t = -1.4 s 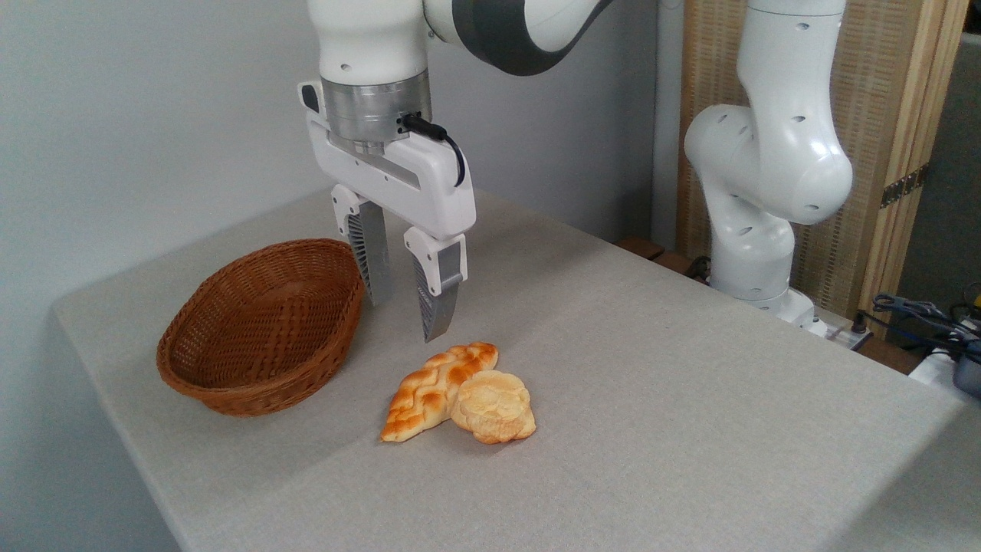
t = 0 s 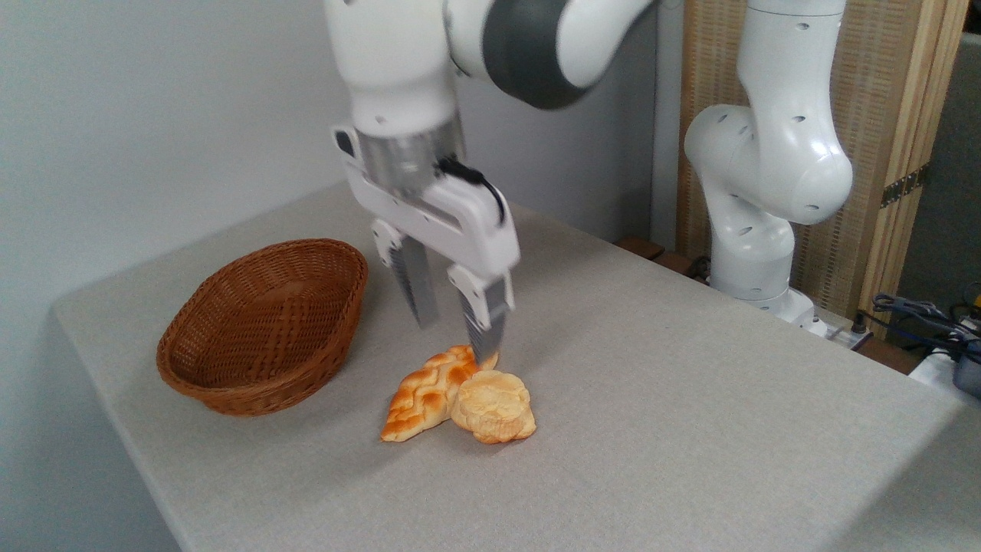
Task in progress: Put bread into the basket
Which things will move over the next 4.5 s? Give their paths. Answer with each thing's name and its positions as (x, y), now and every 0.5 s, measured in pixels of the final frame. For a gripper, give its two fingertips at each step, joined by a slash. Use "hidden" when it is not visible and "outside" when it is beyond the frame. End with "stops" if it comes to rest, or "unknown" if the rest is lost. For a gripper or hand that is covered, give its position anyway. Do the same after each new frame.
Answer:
round golden bread bun: (494, 406) (492, 407) (490, 408) (440, 371) (390, 334) (313, 304) (272, 324) (248, 336) stops
white robot gripper with gray fingers: (425, 327)/(481, 363) (439, 364)/(494, 403) (454, 402)/(507, 443) (409, 365)/(450, 398) (365, 327)/(393, 352) (291, 296)/(313, 316) (238, 302)/(272, 327) (233, 298)/(280, 328) (316, 301)/(360, 339) (360, 312)/(401, 356)

